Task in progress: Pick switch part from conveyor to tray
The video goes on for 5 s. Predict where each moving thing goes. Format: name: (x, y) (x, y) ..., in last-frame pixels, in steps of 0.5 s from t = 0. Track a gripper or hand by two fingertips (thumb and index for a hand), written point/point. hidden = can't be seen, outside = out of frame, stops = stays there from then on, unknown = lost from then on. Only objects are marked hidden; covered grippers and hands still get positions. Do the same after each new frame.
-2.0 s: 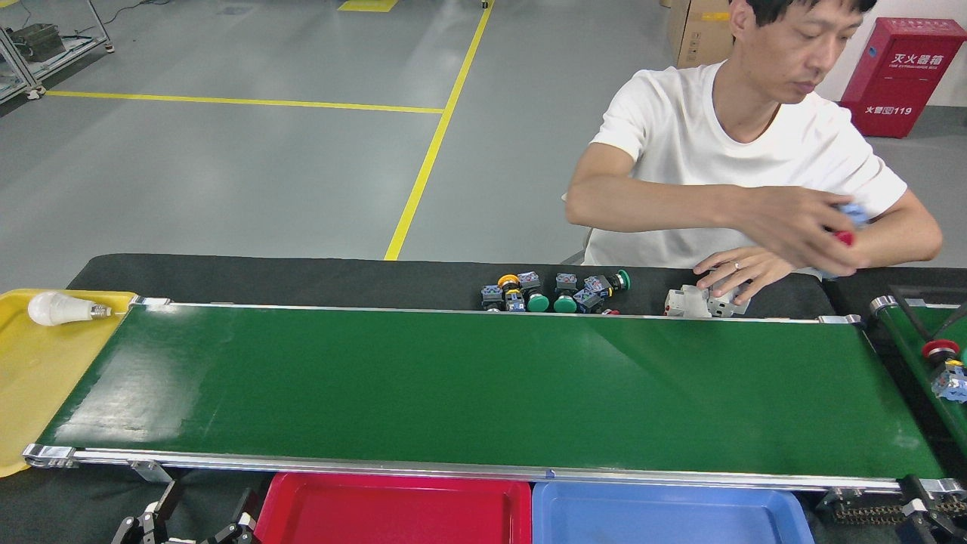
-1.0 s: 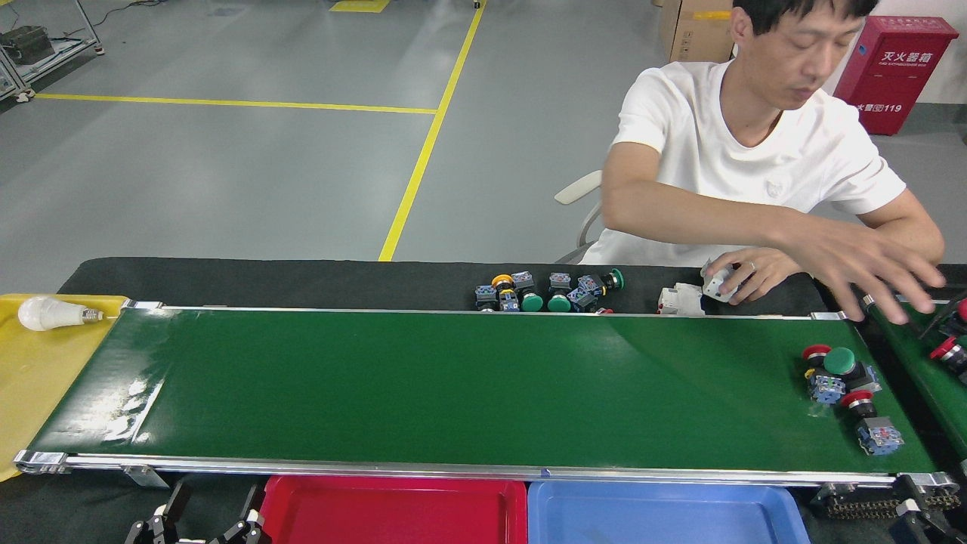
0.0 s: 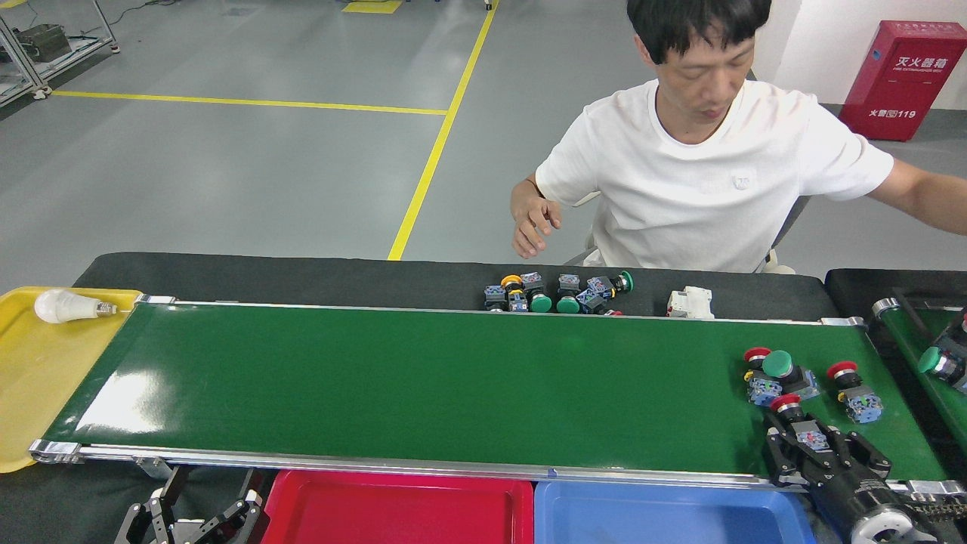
red push-button switch: (762, 378) (729, 376) (697, 376) (656, 373) (616, 371) (587, 370) (555, 369) (519, 367) (485, 367) (445, 367) (413, 367)
green push-button switch: (792, 373) (757, 372) (724, 374) (685, 369) (642, 366) (612, 367) (579, 367) (544, 366) (508, 364) (466, 364) (433, 364)
red push-button switch: (799, 426) (742, 414) (565, 458) hidden hidden hidden hidden hidden hidden hidden hidden
red push-button switch: (855, 393) (827, 392) (793, 394) (752, 390) (711, 386) (681, 386) (647, 384) (603, 381) (476, 523) (474, 540) (468, 541)
green push-button switch: (947, 366) (925, 378) (853, 398) (811, 394) (767, 389) (738, 389) (706, 388) (669, 387) (631, 385) (589, 382) (548, 381)
red push-button switch: (962, 326) (945, 345) (875, 362) (821, 355) (776, 349) (745, 348) (714, 346) (680, 344) (643, 343) (605, 340) (565, 338)
white circuit breaker: hidden hidden hidden (938, 381) (860, 382) (807, 388) (771, 388) (734, 387) (696, 382) (654, 379) (611, 376)
white circuit breaker: (691, 304) (691, 304) (692, 305) (685, 303) (677, 300) (682, 301) (684, 302) (681, 302) (675, 299) (667, 298) (659, 296)
red push-button switch: (496, 299) (496, 299) (499, 299) (501, 296) (499, 263) (769, 316) (864, 408) (818, 408) (778, 403) (734, 397) (691, 394)
yellow push-button switch: (515, 293) (516, 293) (518, 294) (518, 291) (515, 254) (751, 309) (845, 365) (811, 364) (773, 360) (731, 356) (690, 352)
green push-button switch: (536, 292) (537, 292) (539, 292) (538, 288) (532, 251) (771, 287) (868, 386) (837, 385) (801, 382) (757, 378) (714, 371)
green push-button switch: (568, 293) (568, 293) (569, 294) (568, 291) (566, 277) (576, 267) (584, 259) (607, 242) (745, 247) (838, 338) (829, 393)
red push-button switch: (598, 304) (599, 304) (601, 303) (599, 298) (595, 289) (601, 284) (607, 280) (620, 266) (741, 260) (828, 329) (815, 352)
green push-button switch: (610, 284) (611, 284) (613, 286) (618, 288) (624, 287) (637, 290) (644, 293) (640, 295) (625, 295) (791, 312) (779, 373)
hand on the left: (561, 227)/(550, 233) (569, 265)/(539, 273) (555, 286)/(518, 301) (551, 283)/(518, 304) (552, 251)/(512, 268) (786, 290)/(783, 311) (873, 325)/(896, 349) (597, 236)/(594, 256) (620, 277)/(625, 292) (791, 286)/(780, 303) (761, 292)/(773, 311)
hand on the right: outside (658, 255)/(656, 268) (574, 261)/(563, 288) (565, 268)/(555, 284) (567, 266)/(555, 279) (581, 257)/(570, 272) (592, 251)/(580, 268) (616, 231)/(600, 250) (745, 228)/(723, 259) (820, 309)/(811, 353) (796, 286)/(789, 321)
robot's left gripper: (189, 471)/(257, 474) (200, 469)/(267, 476) (198, 473)/(265, 480) (187, 476)/(256, 482) (184, 483)/(254, 491) (184, 481)/(255, 490) (192, 479)/(263, 488) (289, 413)/(349, 441) (380, 395)/(433, 426) (401, 380)/(451, 409) (407, 356)/(456, 381)
robot's right gripper: (800, 420)/(780, 421) (771, 391)/(753, 394) (522, 469)/(486, 514) (571, 394)/(522, 431) (786, 431)/(721, 429) (764, 418)/(697, 420) (650, 375)/(624, 378) (606, 369)/(597, 371) (490, 506)/outside (566, 435)/(520, 479) (765, 421)/(704, 422)

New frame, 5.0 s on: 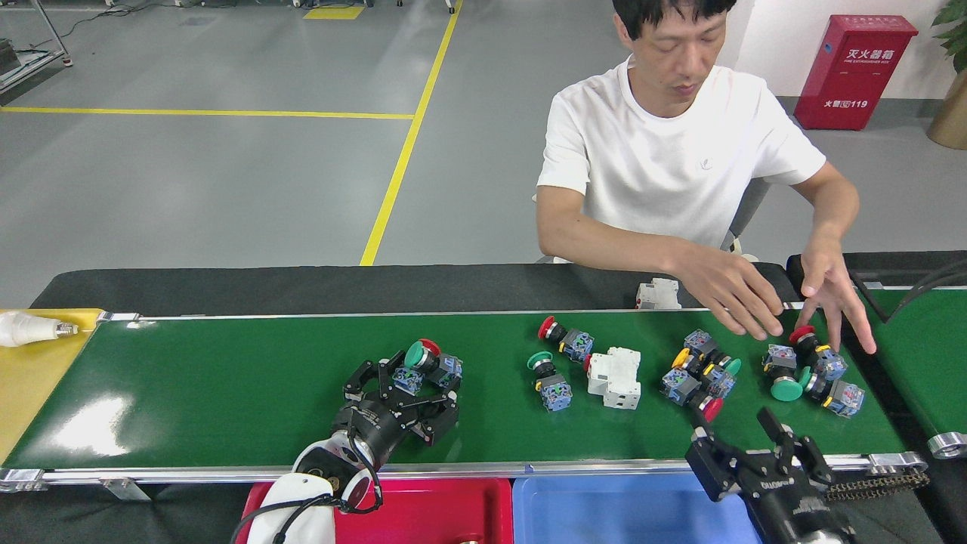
red push-button switch: (414, 367) (398, 364) (355, 401) (283, 509) (303, 522) (308, 529) (305, 531) (305, 531) (310, 527) (316, 517) (320, 510)
green push-button switch: (434, 364) (420, 360) (374, 406) (307, 518) (338, 534) (347, 540) (344, 541) (343, 541) (349, 540) (356, 539) (361, 538)
red push-button switch: (468, 541) (467, 539) (471, 539) (478, 540) (478, 541) (476, 541) (473, 541) (471, 541) (477, 541) (485, 540) (489, 539)
green push-button switch: (550, 381) (519, 381) (489, 381) (465, 381) (430, 382) (393, 383) (357, 385) (322, 382) (307, 374) (332, 450) (365, 505)
red push-button switch: (567, 338) (536, 339) (511, 340) (488, 338) (456, 338) (421, 339) (386, 341) (354, 341) (333, 338) (316, 333) (294, 330)
white circuit breaker: (613, 376) (582, 376) (558, 373) (562, 371) (650, 429) (705, 481) (703, 521) (689, 534) (693, 535) (700, 537) hidden
white circuit breaker: (659, 296) (659, 294) (774, 293) (832, 381) (797, 381) (760, 380) (723, 378) (686, 377) (661, 379) (638, 381) (607, 378)
red push-button switch: (694, 394) (658, 393) (631, 386) (608, 379) (573, 379) (537, 379) (500, 379) (464, 379) (439, 378) (416, 376) (390, 374)
yellow push-button switch: (692, 352) (662, 351) (639, 353) (627, 364) (593, 365) (556, 366) (520, 366) (484, 364) (460, 363) (438, 362) (413, 360)
green push-button switch: (716, 372) (684, 367) (660, 367) (645, 355) (611, 355) (575, 354) (539, 355) (505, 354) (481, 354) (459, 353) (435, 351)
green push-button switch: (831, 393) (798, 390) (772, 396) (749, 400) (714, 400) (676, 400) (637, 398) (600, 396) (574, 397) (548, 397) (521, 396)
red push-button switch: (817, 352) (786, 351) (762, 355) (742, 361) (708, 361) (671, 360) (636, 359) (601, 358) (576, 359) (554, 360) (529, 360)
green push-button switch: (781, 373) (750, 372) (724, 375) (701, 379) (667, 379) (630, 379) (594, 378) (558, 376) (532, 377) (509, 377) (482, 375)
hand on the left: (768, 293)/(781, 311) (670, 280)/(663, 303) (764, 250)/(773, 277) (774, 251)/(787, 274) outside outside outside outside outside outside outside
hand on the right: (805, 290)/(798, 326) (673, 234)/(671, 246) (736, 257)/(743, 272) outside outside outside outside outside outside outside outside
robot's left gripper: (408, 358)/(457, 384) (420, 349)/(428, 352) (373, 377)/(382, 381) (300, 491)/(346, 521) (240, 491)/(303, 514) (163, 503)/(234, 505) (249, 421)/(311, 432) (292, 366)/(349, 376) (312, 365)/(313, 365) (323, 437)/(328, 439) (319, 467)/(376, 501)
robot's right gripper: (761, 415)/(700, 417) (657, 401)/(598, 412) (589, 368)/(533, 379) (546, 353)/(531, 357) (594, 432)/(581, 449) (720, 472)/(701, 487) (732, 513)/outside (771, 459)/(722, 478) (810, 410)/(752, 410) (781, 400)/(718, 399) (649, 383)/(595, 397)

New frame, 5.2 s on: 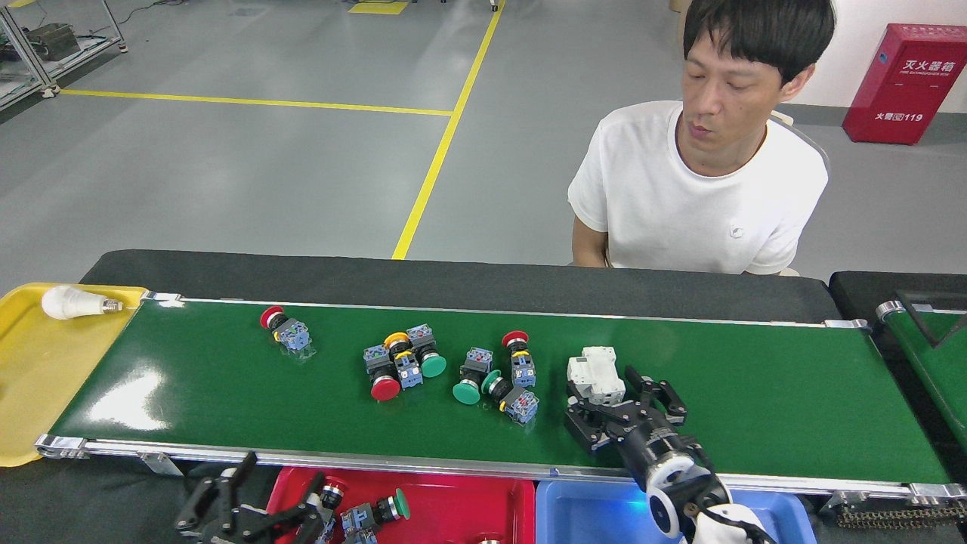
red push-button switch: (320, 509) (320, 512) (311, 517) (308, 518) (311, 517) (311, 517) (311, 517) (309, 519) (303, 524) (294, 528) (287, 530)
green push-button switch: (375, 512) (375, 511) (367, 515) (364, 517) (366, 515) (366, 515) (368, 518) (370, 527) (369, 533) (361, 535) (353, 537)
red push-button switch: (286, 329) (254, 328) (214, 332) (178, 334) (149, 331) (123, 329) (86, 338) (45, 356) (118, 306) (306, 272) (369, 307)
white circuit breaker: (595, 376) (549, 359) (578, 462) (594, 532) (608, 539) (611, 539) (616, 540) (619, 541) (616, 540) (605, 539) (595, 537)
red push-button switch: (381, 373) (346, 370) (305, 373) (261, 369) (260, 354) (285, 406) (334, 486) (333, 500) (331, 501) (322, 504) (313, 508)
yellow push-button switch: (403, 360) (369, 358) (329, 360) (287, 358) (287, 342) (316, 399) (367, 489) (384, 500) (408, 500) (400, 502) (392, 503)
green push-button switch: (426, 351) (392, 348) (351, 350) (316, 343) (319, 320) (296, 319) (267, 319) (238, 318) (206, 319) (163, 324) (121, 330)
green push-button switch: (511, 396) (473, 393) (431, 394) (394, 394) (362, 393) (341, 392) (309, 392) (275, 392) (238, 393) (193, 381) (173, 366)
red push-button switch: (520, 360) (485, 357) (444, 357) (408, 357) (374, 355) (351, 355) (321, 354) (290, 354) (255, 354) (215, 348) (193, 337)
green push-button switch: (473, 375) (437, 373) (397, 375) (359, 375) (329, 373) (304, 376) (272, 375) (240, 374) (205, 375) (161, 369) (125, 360)
hand on the left: outside outside outside outside outside outside (249, 281)/(220, 271) (68, 342)/(46, 353) (135, 300)/(120, 302) (317, 271)/(290, 272) (338, 277)/(316, 291)
robot's left gripper: (245, 457)/(308, 474) (197, 455)/(263, 459) (260, 395)/(321, 406) (251, 359)/(308, 365) (277, 345)/(282, 346) (295, 404)/(301, 406) (329, 475)/(384, 517) (214, 455)/(279, 473) (149, 461)/(219, 465) (147, 397)/(212, 395) (156, 364)/(206, 361)
robot's right gripper: (615, 368)/(566, 381) (547, 353)/(534, 357) (570, 455)/(560, 470) (614, 482)/(581, 532) (682, 393)/(636, 421) (823, 430)/(757, 428) (878, 476)/(805, 473) (878, 477)/(805, 473) (876, 478)/(803, 475) (868, 455)/(797, 452) (848, 449)/(778, 449)

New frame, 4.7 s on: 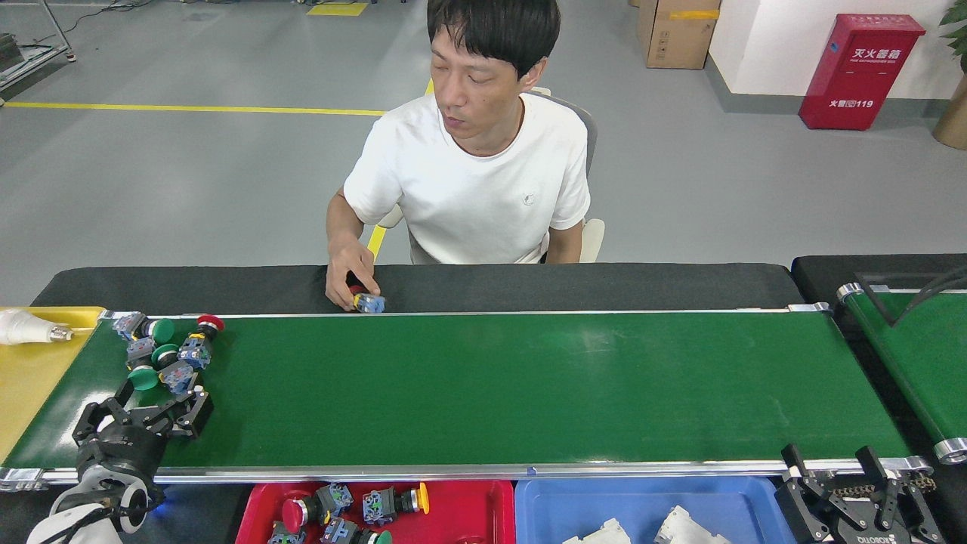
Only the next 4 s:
red push-button switch: (364, 301) (371, 311) (372, 311) (378, 310) (384, 310) (386, 310) (492, 304) (574, 303) (590, 304)
green push-button switch: (144, 328) (108, 331) (76, 331) (101, 323) (122, 314) (287, 308) (463, 302) (545, 291) (561, 291)
green push-button switch: (174, 370) (172, 363) (189, 386) (252, 455) (314, 519) (337, 510) (337, 506) (339, 505) (348, 503)
red push-button switch: (199, 342) (189, 334) (186, 331) (168, 328) (150, 324) (307, 303) (473, 296) (574, 290) (595, 290)
green push-button switch: (142, 363) (115, 358) (84, 357) (122, 327) (163, 306) (330, 298) (490, 290) (523, 297) (530, 299)
hand on the left: (376, 292)/(351, 307) (316, 269)/(296, 282) (110, 315)/(50, 322) (142, 310)/(94, 313) (176, 304)/(139, 309) (316, 291)/(295, 305) (468, 286)/(452, 309) (501, 275)/(491, 288) (419, 460)/(365, 501)
hand on the right: outside outside outside outside outside outside outside (535, 261)/(568, 254) (546, 278)/(567, 284)
robot's left gripper: (136, 384)/(200, 379) (179, 365)/(188, 364) (198, 391)/(202, 391) (264, 491)/(280, 500) (283, 510)/outside (217, 498)/(281, 522) (168, 477)/(233, 477) (189, 474)/(256, 475) (165, 470)/(238, 470)
robot's right gripper: (864, 451)/(794, 448) (850, 448)/(779, 448) (863, 448)/(793, 452) (878, 444)/(806, 447) (896, 442)/(822, 443) (896, 442)/(822, 443) (896, 442)/(822, 443) (895, 440)/(822, 442) (926, 471)/(848, 464)

